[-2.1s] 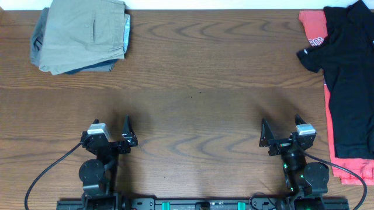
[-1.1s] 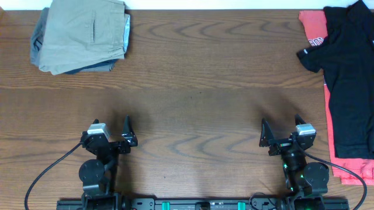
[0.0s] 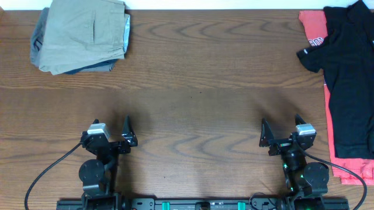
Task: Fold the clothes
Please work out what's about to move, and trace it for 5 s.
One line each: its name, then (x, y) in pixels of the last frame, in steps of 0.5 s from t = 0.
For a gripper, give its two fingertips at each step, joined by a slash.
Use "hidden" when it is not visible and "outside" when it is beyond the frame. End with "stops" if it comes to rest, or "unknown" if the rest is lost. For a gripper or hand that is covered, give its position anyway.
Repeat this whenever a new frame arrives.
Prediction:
robot's right gripper: (264, 119)/(294, 116) (264, 119)/(295, 116) (256, 123)/(275, 114) (266, 117)/(292, 104) (281, 52)/(317, 54) (311, 45)/(345, 50) (306, 63)/(331, 67) (302, 62)/(324, 70) (308, 64)/(321, 70) (310, 65)/(312, 66) (319, 54)/(319, 54)

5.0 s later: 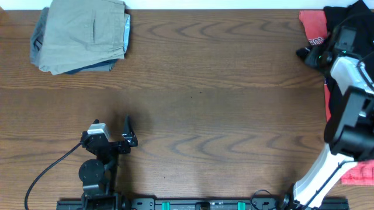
black polo shirt: (351, 79) (345, 80) (295, 73) (261, 79) (227, 86) (207, 90) stops
robot's right gripper: (316, 58)/(316, 58) (347, 15)/(347, 15) (245, 17)/(245, 17) (144, 89)/(145, 88) (170, 76)/(193, 67) (210, 93)/(232, 88) (199, 129)/(214, 124) (196, 141)/(209, 135) (195, 144)/(205, 140) (215, 142)/(215, 142) (243, 117)/(243, 117)

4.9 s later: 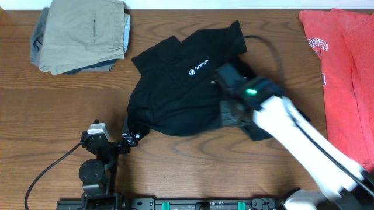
robot's left gripper: (101, 116)/(131, 115) (101, 116)/(131, 115) (101, 116)/(131, 115) (112, 116)/(137, 115) (129, 116)/(151, 121) (125, 113)/(150, 110) (136, 126)/(159, 119) (139, 130)/(162, 126) (146, 131)/(154, 129) (150, 131)/(150, 131) (147, 135)/(165, 131)
robot's right gripper: (236, 118)/(236, 118) (268, 125)/(268, 125) (286, 127)/(286, 127) (285, 123)/(285, 123) (281, 121)/(281, 121) (279, 120)/(279, 120) (278, 118)/(278, 118) stops

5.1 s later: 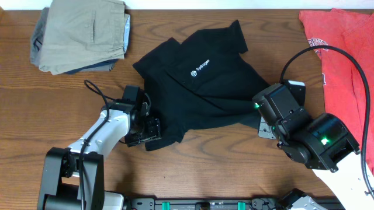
black polo shirt: (206, 87) (206, 87) (206, 88) (202, 105) (198, 123) (206, 117) (227, 84) (224, 82) stops
robot's left gripper: (147, 136)/(165, 132) (154, 136)/(158, 135) (154, 141)/(155, 141) (142, 125)/(143, 125) (94, 133)/(95, 133) (91, 42)/(91, 41) outside (128, 25)/(156, 17) (106, 67)/(141, 58) (96, 100)/(133, 89) (130, 130)/(159, 121)
robot's right gripper: (276, 117)/(277, 118) (275, 116)/(276, 117) (276, 116)/(276, 116) (276, 112)/(276, 112) (303, 99)/(303, 99) (350, 70)/(350, 70) (317, 7)/(323, 10) (287, 29)/(319, 38) (292, 45)/(327, 56) (303, 66)/(341, 80) (289, 85)/(323, 96)

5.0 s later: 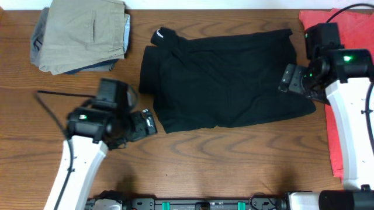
black polo shirt: (224, 82) (224, 82) (224, 82) (221, 84) (218, 87) (214, 90) (213, 92) (213, 92) (213, 92) (212, 93) (209, 98)
robot's left gripper: (130, 130)/(159, 121) (155, 127)/(178, 120) (169, 127)/(189, 121) (179, 125)/(180, 125) (169, 127)/(169, 126) (158, 128)/(159, 127) stops
robot's right gripper: (289, 85)/(323, 96) (283, 85)/(316, 96) (283, 85)/(315, 96) (283, 85)/(315, 96) (282, 89)/(314, 99) (286, 111)/(315, 124) (287, 122)/(306, 136) (290, 129)/(305, 141) (295, 132)/(309, 144) (292, 132)/(304, 144) (295, 137)/(295, 137)

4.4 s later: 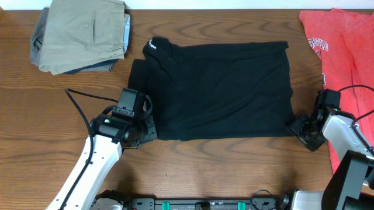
black polo shirt: (213, 92) (210, 97) (207, 102) (207, 101) (208, 96) (209, 97) (208, 96) stops
robot's left gripper: (156, 128)/(157, 128) (156, 128)/(157, 128) (152, 139)/(152, 139) (150, 130)/(151, 130) (148, 115)/(149, 115) (152, 107)/(153, 107) (149, 102)/(150, 102) (139, 101)/(141, 101) (125, 105)/(149, 98) (142, 113)/(152, 110) (152, 124)/(158, 122)
robot's right gripper: (292, 131)/(305, 143) (295, 136)/(296, 137) (298, 140)/(298, 140) (309, 128)/(309, 128) (308, 114)/(308, 114) (300, 103)/(300, 103) (295, 95)/(295, 95) (298, 93)/(298, 93) (291, 88)/(309, 100) (286, 94)/(291, 97) (275, 111)/(276, 112)

